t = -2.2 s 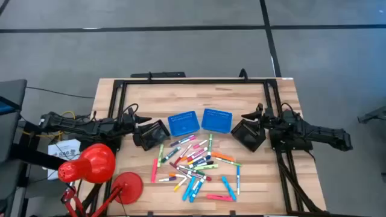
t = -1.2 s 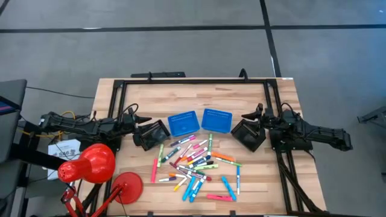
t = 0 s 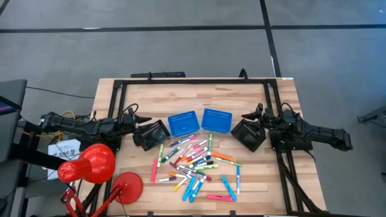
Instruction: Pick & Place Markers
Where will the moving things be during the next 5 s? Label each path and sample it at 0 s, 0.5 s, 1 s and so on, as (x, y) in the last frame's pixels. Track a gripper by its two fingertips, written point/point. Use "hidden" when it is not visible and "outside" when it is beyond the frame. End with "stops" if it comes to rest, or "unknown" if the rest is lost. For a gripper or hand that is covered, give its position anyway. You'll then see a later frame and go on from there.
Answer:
robot's left gripper: (152, 119)/(153, 124) (152, 119)/(153, 124) (152, 119)/(153, 124) (152, 119)/(153, 124) (152, 117)/(153, 122) (147, 114)/(147, 118) (157, 118)/(157, 123) (173, 131)/(173, 136) (176, 136)/(176, 141) (181, 146)/(181, 151) (169, 174)/(169, 179)
robot's right gripper: (241, 121)/(241, 117) (241, 121)/(241, 117) (241, 121)/(241, 117) (241, 121)/(241, 117) (241, 121)/(241, 117) (241, 121)/(241, 117) (241, 121)/(241, 117) (243, 118)/(243, 113) (249, 105)/(250, 101) (234, 119)/(233, 114) (216, 125)/(216, 120)

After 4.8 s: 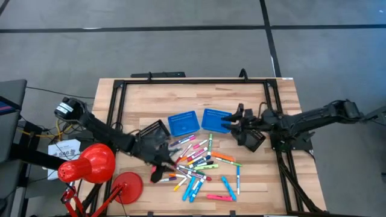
purple-capped white marker: (168, 179) (168, 179) (168, 179) (165, 162) (162, 145) (161, 139) stops
robot's left gripper: (176, 167)/(175, 172) (167, 175)/(167, 180) (166, 177)/(166, 182) (168, 176)/(167, 177) (165, 144)/(165, 146) (158, 135)/(158, 137) (158, 134)/(160, 137) (170, 135)/(171, 139) (170, 163)/(168, 168) (174, 167)/(173, 172) (177, 170)/(175, 174)
robot's right gripper: (221, 124)/(221, 119) (211, 125)/(211, 120) (210, 126)/(210, 121) (210, 126)/(210, 121) (210, 126)/(210, 121) (210, 126)/(210, 121) (210, 126)/(210, 121) (199, 138)/(199, 134) (190, 151)/(190, 146) (192, 153)/(192, 148) (192, 153)/(192, 148)

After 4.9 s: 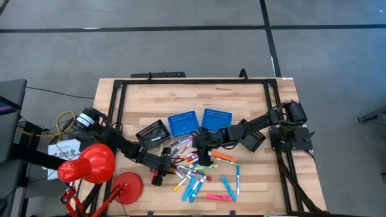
orange-capped white marker: (177, 172) (177, 172) (177, 172) (177, 172) (177, 172) (167, 150) (159, 135) (155, 135) stops
robot's left gripper: (177, 170)/(175, 174) (176, 172)/(176, 174) (176, 172)/(176, 173) (175, 171)/(174, 175) (174, 170)/(173, 171) (170, 157)/(170, 159) (157, 135)/(158, 136) (155, 135)/(157, 138) (161, 132)/(163, 136) stops
robot's right gripper: (192, 153)/(192, 148) (192, 153)/(192, 148) (192, 153)/(192, 148) (193, 153)/(192, 148) (193, 153)/(192, 148) (193, 153)/(192, 148) (189, 153)/(189, 148) (188, 170)/(187, 165) (185, 186)/(182, 181) (184, 188)/(182, 185) (183, 185)/(183, 185)

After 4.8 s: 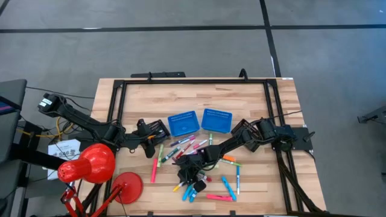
yellow-capped white marker: (180, 184) (176, 172) (172, 159) (170, 149) (170, 149) (169, 148) (164, 142) (158, 132) (159, 136) stops
robot's left gripper: (161, 133)/(163, 137) (165, 135)/(166, 139) (168, 142)/(168, 147) (172, 145)/(172, 152) (172, 147)/(173, 150) (172, 147)/(173, 149) (166, 141)/(166, 143) (156, 131)/(157, 133) (154, 131)/(155, 134) (162, 129)/(163, 133) (162, 129)/(164, 133)
robot's right gripper: (184, 187)/(182, 185) (180, 180)/(180, 179) (177, 153)/(177, 151) (175, 150)/(175, 148) (175, 150)/(175, 149) (175, 150)/(175, 147) (183, 151)/(183, 144) (185, 150)/(186, 143) (185, 150)/(185, 144) (185, 157)/(185, 152) (185, 156)/(185, 152)

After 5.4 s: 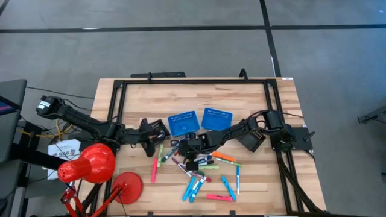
robot's left gripper: (164, 134)/(165, 138) (164, 135)/(165, 139) (160, 120)/(162, 125) (160, 121)/(162, 125) (161, 121)/(162, 126) (172, 138)/(172, 142) (189, 141)/(189, 146) (187, 139)/(188, 143) stops
robot's right gripper: (183, 155)/(183, 154) (173, 146)/(173, 145) (159, 135)/(159, 134) (159, 131)/(159, 128) (162, 138)/(162, 132) (202, 139)/(203, 134) (234, 143)/(235, 138) (228, 141)/(229, 136) stops

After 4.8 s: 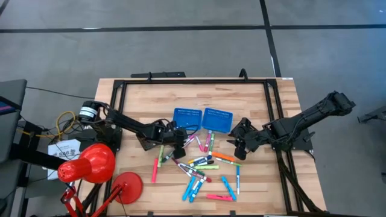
magenta-capped white marker: (188, 141) (189, 140) (184, 137) (162, 133) (153, 131) stops
robot's left gripper: (185, 138)/(186, 142) (185, 139)/(187, 142) (186, 139)/(186, 140) (158, 132)/(158, 133) (150, 134)/(152, 136) (161, 140)/(162, 143) (174, 152)/(175, 155) (181, 158)/(181, 162) (185, 160)/(184, 167) (188, 154)/(187, 161) (181, 163)/(180, 168)
robot's right gripper: (227, 141)/(228, 136) (227, 141)/(228, 136) (227, 141)/(228, 136) (227, 141)/(228, 136) (226, 141)/(227, 136) (226, 141)/(227, 136) (226, 141)/(227, 136) (226, 141)/(227, 136) (225, 141)/(226, 136) (221, 148)/(221, 143) (219, 147)/(220, 143)

